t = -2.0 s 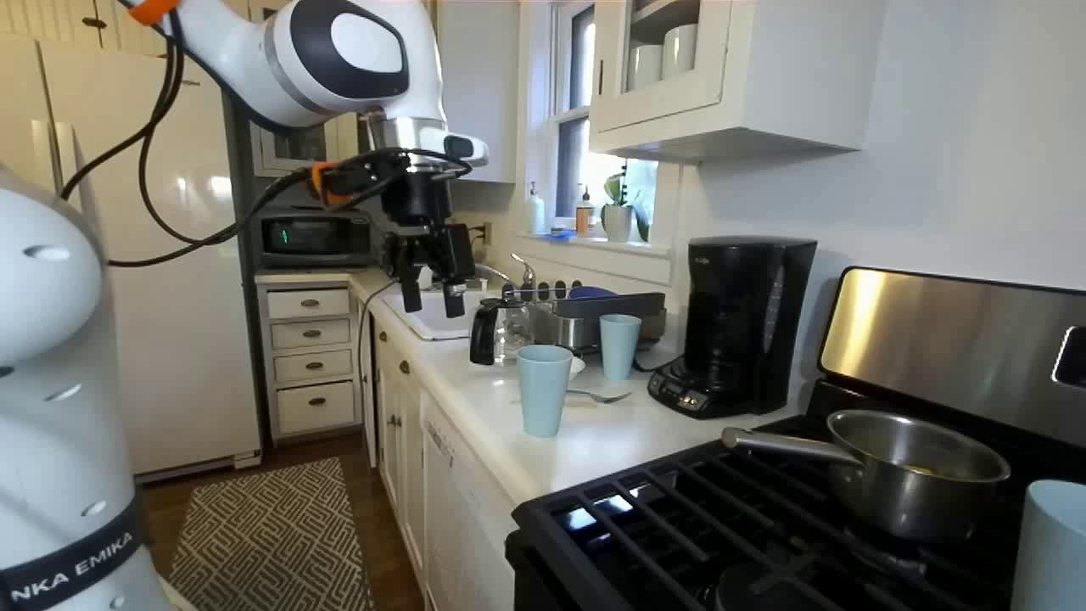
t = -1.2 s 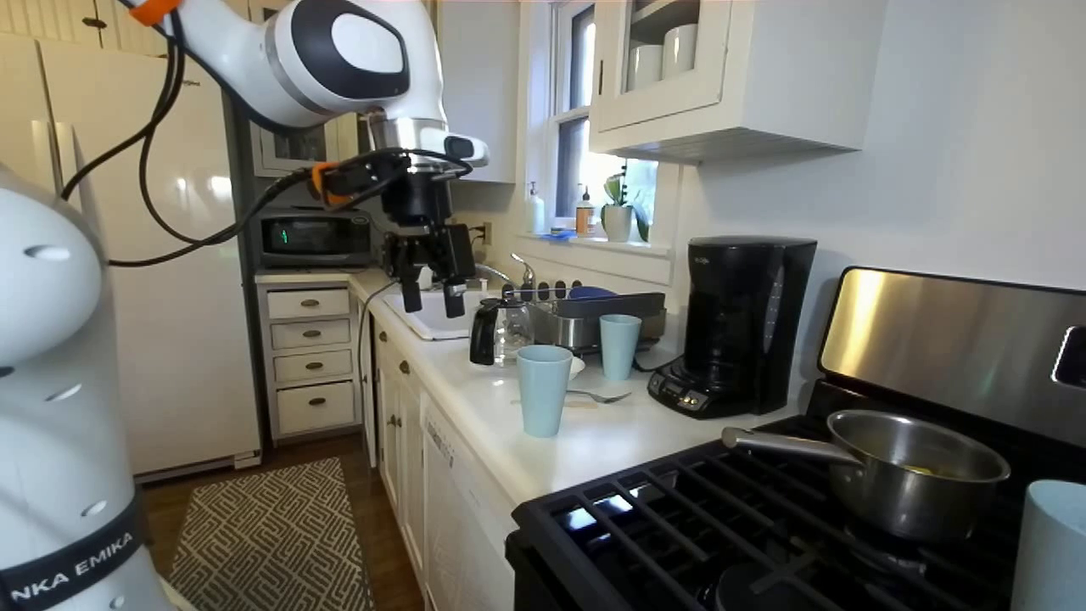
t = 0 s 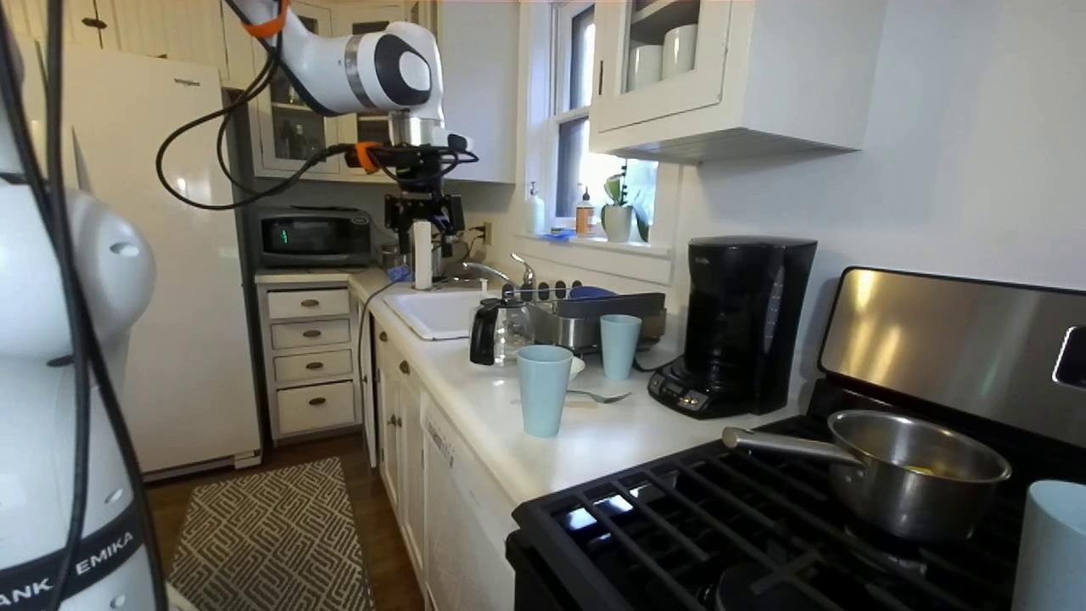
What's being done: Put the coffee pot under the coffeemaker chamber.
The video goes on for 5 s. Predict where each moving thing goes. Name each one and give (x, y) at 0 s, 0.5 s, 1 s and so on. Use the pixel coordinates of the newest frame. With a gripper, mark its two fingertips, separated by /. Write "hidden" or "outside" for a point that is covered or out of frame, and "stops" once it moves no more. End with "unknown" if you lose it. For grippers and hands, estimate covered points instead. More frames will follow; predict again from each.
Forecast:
glass coffee pot with black handle: (504, 331) (504, 331) (504, 331) (504, 331) (504, 331) (504, 331) (504, 331) (504, 331) (502, 326) (497, 319) (495, 308)
gripper: (447, 257)/(409, 254) (459, 277)/(422, 273) (460, 276)/(424, 272) (482, 291)/(447, 288) (498, 305)/(464, 301) (503, 314)/(478, 311) (497, 320)/(485, 319) (497, 320)/(485, 318) (496, 307)/(485, 305) (492, 309)/(480, 307) (487, 290)/(475, 288)

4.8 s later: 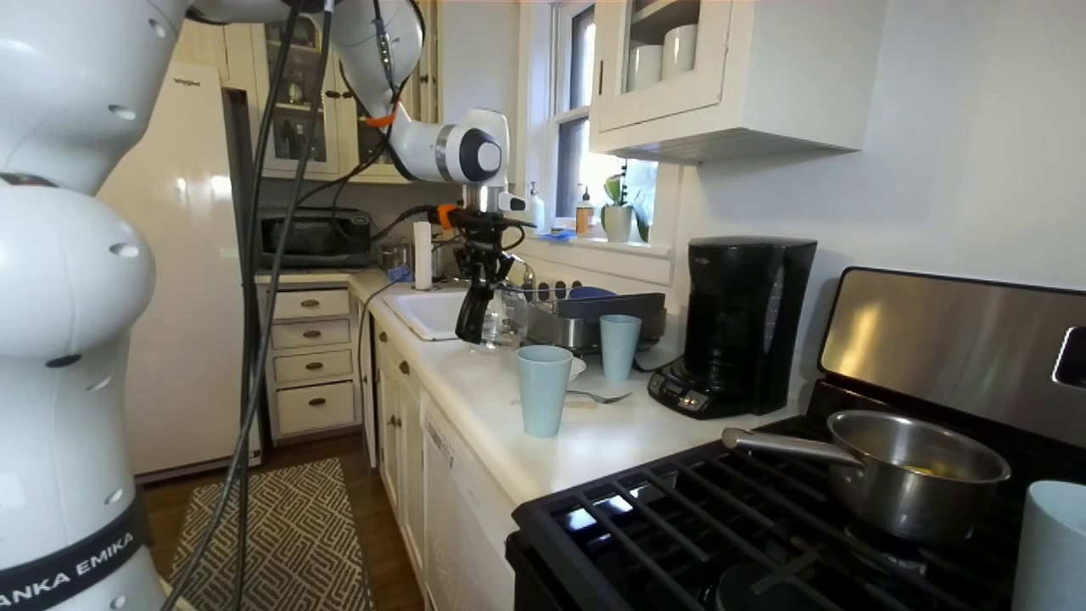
glass coffee pot with black handle: (494, 314) (497, 300) (529, 297) (562, 309) (592, 316) (621, 323) (646, 330) (662, 336) (665, 338) (672, 339) (680, 339)
gripper: (489, 299)/(478, 296) (489, 281)/(478, 278) (521, 272)/(512, 267) (547, 282)/(541, 278) (573, 288)/(568, 285) (601, 296)/(597, 293) (624, 304)/(620, 302) (639, 310)/(634, 308) (640, 311)/(636, 309) (644, 313)/(640, 311) (658, 314)/(653, 311)

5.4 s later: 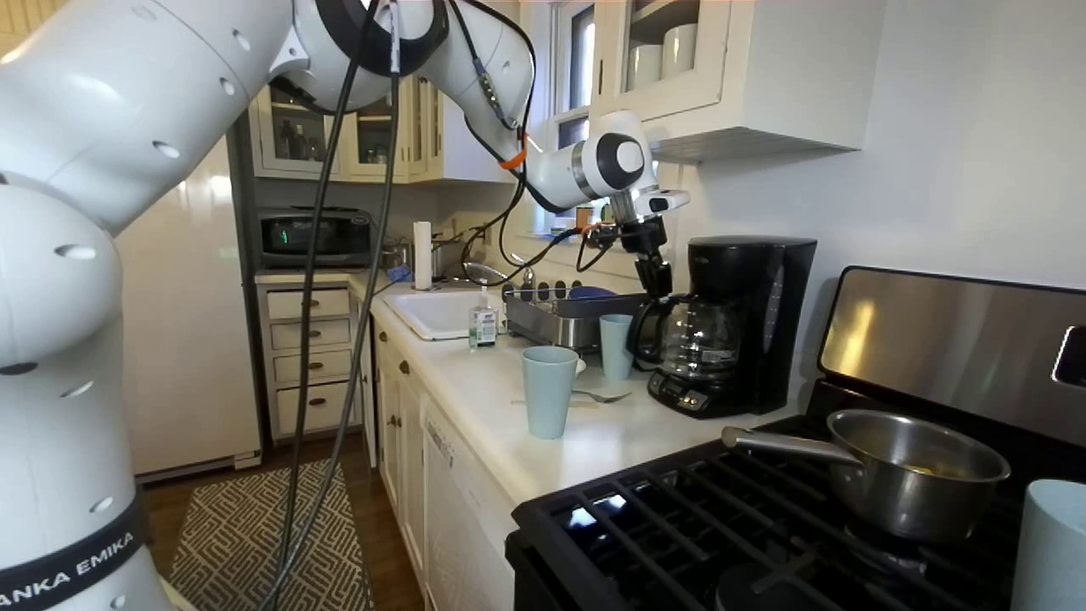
glass coffee pot with black handle: (689, 339) (699, 341) (699, 341) (699, 341) (699, 341) (700, 341) (707, 342) (711, 345) stops
gripper: (666, 314)/(660, 311) (677, 314)/(671, 311) (677, 314)/(671, 311) (677, 315)/(671, 312) (677, 315)/(671, 312) (677, 315)/(672, 312) (676, 338)/(666, 332) (677, 335)/(663, 326) (683, 333)/(670, 321) (697, 336)/(682, 322) (695, 337)/(679, 323)

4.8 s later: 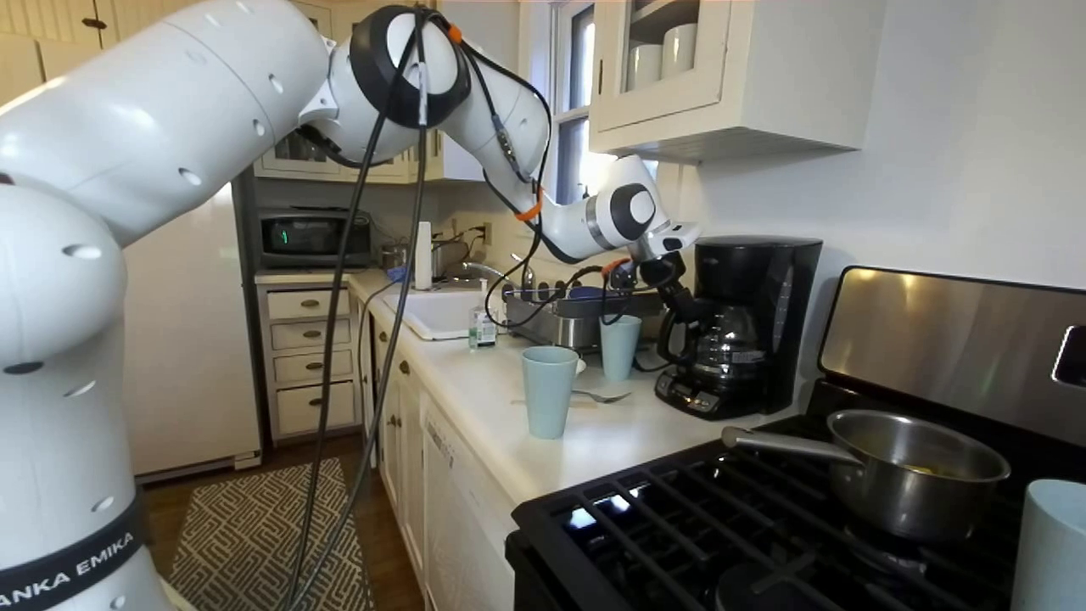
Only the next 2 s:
gripper: (696, 335)/(681, 322) (694, 336)/(677, 323) (674, 318)/(654, 306) (643, 285)/(616, 276) (614, 248)/(584, 241)

